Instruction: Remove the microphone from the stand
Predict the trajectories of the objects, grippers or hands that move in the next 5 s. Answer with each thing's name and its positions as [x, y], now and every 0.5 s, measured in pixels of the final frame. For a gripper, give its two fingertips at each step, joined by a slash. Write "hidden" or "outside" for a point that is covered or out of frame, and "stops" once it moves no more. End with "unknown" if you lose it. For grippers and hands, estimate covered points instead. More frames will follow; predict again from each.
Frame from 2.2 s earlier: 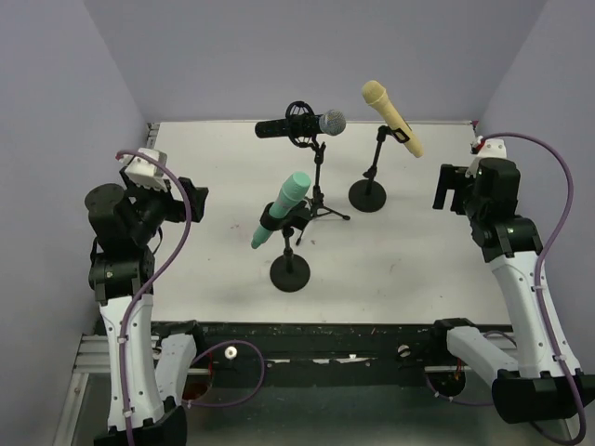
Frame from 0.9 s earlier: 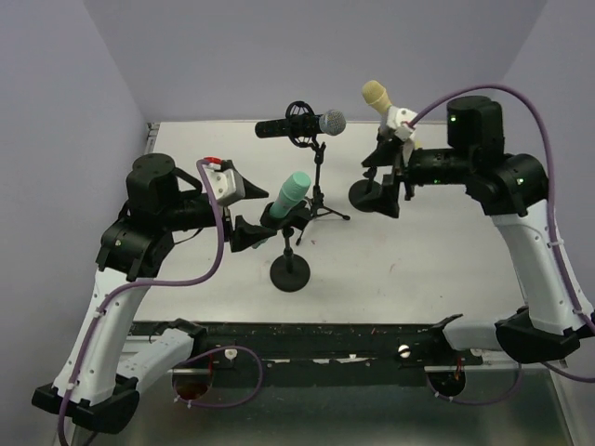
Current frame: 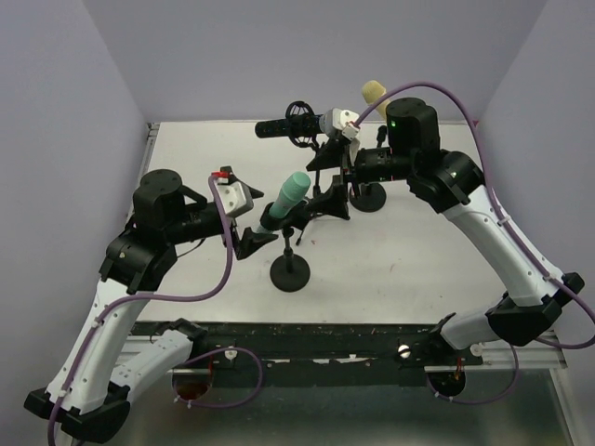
black round-base stand with clip: [288, 247] [288, 247] [288, 247] [288, 247] [288, 247] [288, 247] [288, 246] [278, 239] [284, 242] [294, 246] [292, 244]
robot's left gripper: [267, 195]/[280, 234] [270, 204]/[283, 236] [276, 182]/[289, 220] [294, 182]/[303, 215] [300, 192]/[304, 210] [299, 191]/[303, 214] [301, 191]/[304, 209] [304, 182]/[308, 200] [305, 181]/[308, 199] [304, 194]/[307, 212] [303, 194]/[305, 213]
robot's right gripper: [304, 207]/[305, 170] [292, 208]/[292, 175] [297, 218]/[297, 183] [300, 230]/[300, 197] [297, 230]/[295, 196] [294, 229]/[292, 207] [295, 226]/[294, 206] [295, 220]/[295, 200] [295, 219]/[296, 197] [292, 233]/[291, 203] [299, 234]/[296, 202]

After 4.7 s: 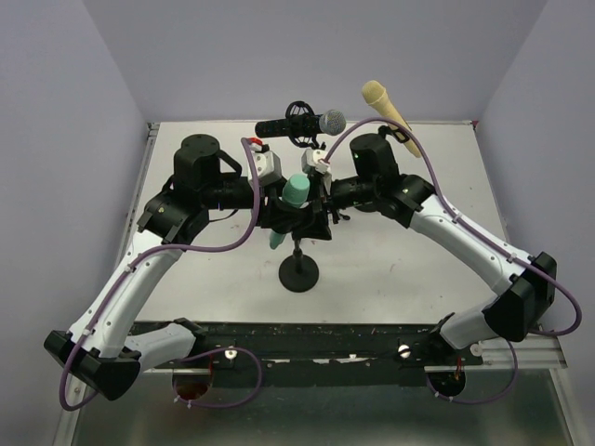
green microphone: [290, 208] [288, 206] [287, 192] [269, 151] [234, 181] [211, 225] [192, 254] [191, 267] stops
black round-base stand with clip: [297, 247] [290, 242] [289, 242] [289, 240] [332, 225] [349, 221] [351, 221] [351, 221] [351, 221] [351, 221] [375, 218]
robot's left gripper: [303, 194]/[306, 213] [303, 194]/[305, 213] [303, 187]/[305, 207] [286, 136]/[293, 163] [235, 148]/[251, 166] [216, 203]/[231, 209] [188, 235]/[203, 237] [178, 248]/[207, 250] [175, 241]/[205, 243] [178, 232]/[208, 233] [190, 217]/[219, 218]
robot's right gripper: [294, 234]/[292, 203] [299, 234]/[297, 203] [298, 226]/[297, 212] [299, 223]/[299, 206] [342, 204]/[349, 187] [350, 211]/[367, 186] [357, 188]/[378, 158] [356, 187]/[377, 159] [357, 195]/[375, 164] [351, 195]/[367, 171] [364, 193]/[373, 181]

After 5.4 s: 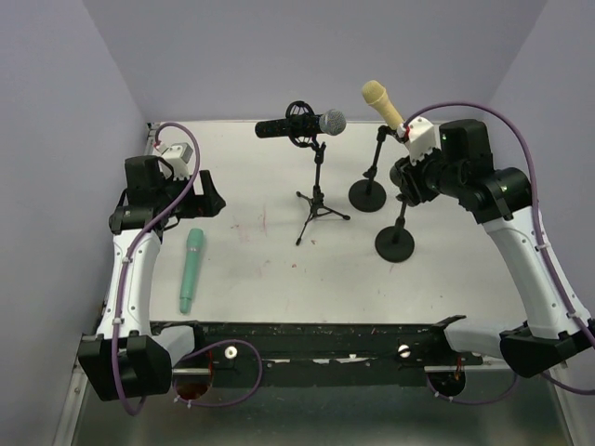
black round-base stand with clip: [400, 215] [413, 212] [403, 217] [372, 229] [346, 236] [345, 238] [341, 238] [328, 236] [319, 238] stops
robot's left gripper: [196, 202]/[225, 202] [206, 195]/[233, 198] [226, 175]/[249, 197] [280, 225]/[287, 259] [323, 243]/[329, 273] [345, 234]/[349, 257] [350, 240]/[351, 247] [321, 235]/[324, 242] [305, 238]/[315, 260] [304, 252]/[309, 274] [310, 251]/[312, 267]
robot's right gripper: [403, 187]/[416, 177] [419, 182]/[436, 174] [416, 183]/[428, 176] [383, 205]/[387, 194] [369, 225]/[369, 211] [370, 228]/[369, 214] [370, 225]/[370, 212] [361, 207]/[366, 199] [353, 209]/[358, 205] [352, 218]/[355, 209] [351, 214]/[353, 204]

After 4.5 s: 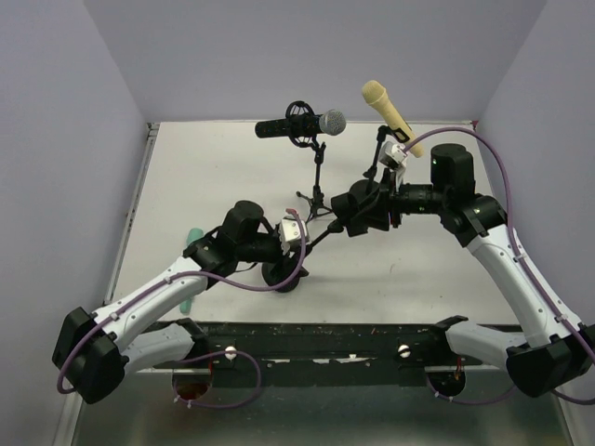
black round-base stand with clip: [319, 240] [320, 238] [322, 236] [321, 234] [314, 229] [309, 234] [307, 242] [306, 246] [306, 249] [305, 253] [303, 244]
robot's left gripper: [304, 252]/[309, 274] [310, 251]/[312, 267] [309, 245]/[312, 262] [317, 229]/[318, 248] [308, 237]/[310, 241] [296, 226]/[310, 247] [305, 252]/[307, 266] [297, 247]/[301, 255] [290, 229]/[301, 255] [303, 259]/[304, 269] [292, 240]/[296, 246]
robot's right gripper: [352, 218]/[355, 209] [351, 214]/[353, 204] [352, 215]/[354, 205] [352, 217]/[353, 207] [343, 201]/[348, 197] [339, 203]/[343, 200] [345, 222]/[346, 214] [338, 208]/[343, 205] [347, 225]/[350, 218] [348, 226]/[349, 217] [341, 212]/[346, 208]

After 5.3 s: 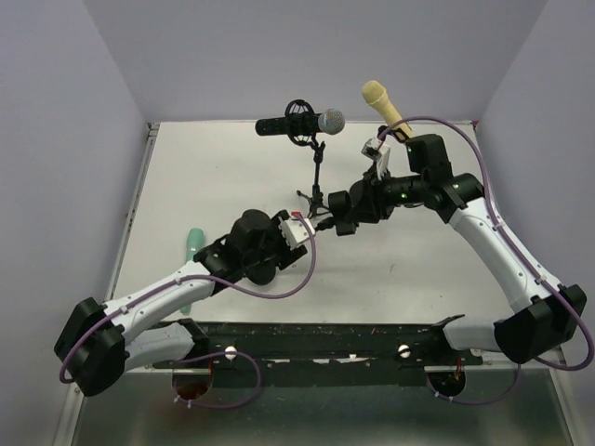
black round-base stand with clip: [301, 241] [304, 247] [307, 243] [306, 239] [340, 237] [368, 237] [374, 240] [374, 245] [374, 245] [370, 248] [344, 255]
robot's left gripper: [292, 229]/[303, 250] [296, 249]/[298, 265] [298, 248]/[300, 253] [294, 236]/[305, 253] [285, 233]/[298, 257] [270, 224]/[290, 249] [279, 217]/[296, 243] [315, 215]/[321, 251] [357, 208]/[359, 240] [379, 213]/[377, 237] [346, 231]/[346, 247]
robot's right gripper: [346, 218]/[350, 213] [351, 228]/[352, 219] [348, 211]/[352, 206] [348, 212]/[352, 209] [367, 205]/[371, 198] [380, 201]/[385, 193] [386, 228]/[389, 220] [379, 232]/[393, 208] [399, 227]/[418, 201] [404, 228]/[425, 204] [403, 223]/[425, 201]

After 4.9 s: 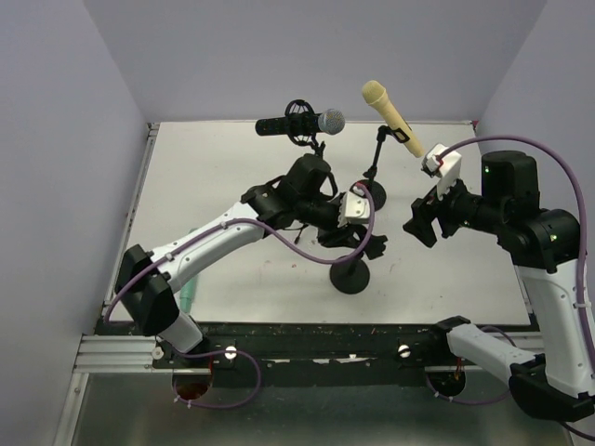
green microphone: [192, 269] [192, 269] [192, 269] [192, 269] [188, 269] [178, 270] [171, 271] [165, 272] [159, 272] [156, 273] [151, 274]
black round-base stand with clip: [354, 260] [300, 234] [282, 217] [252, 226] [221, 200] [211, 169] stops
black microphone with silver head: [300, 124] [299, 122] [284, 112] [284, 111] [284, 111] [284, 111] [284, 111] [284, 111] [284, 111] [286, 111] [285, 135]
black tripod stand: [317, 187] [313, 185] [293, 180] [293, 180] [293, 180] [293, 180] [293, 180] [293, 180] [293, 180] [294, 179] [298, 198]
robot's left gripper: [359, 229]/[357, 245] [276, 211]/[282, 226] [249, 202]/[259, 214] [241, 207]/[251, 220] [205, 170]/[220, 177] [194, 140]/[210, 145] [187, 132]/[216, 141] [182, 125]/[218, 143] [167, 136]/[203, 152] [150, 142]/[188, 154] [150, 140]/[188, 152]
robot's right gripper: [404, 225]/[426, 203] [397, 215]/[417, 195] [391, 203]/[411, 183] [390, 203]/[409, 183] [381, 200]/[398, 180] [374, 193]/[389, 173] [359, 187]/[373, 169] [302, 183]/[326, 160] [290, 167]/[309, 157] [292, 167]/[297, 165] [296, 190]/[297, 189]

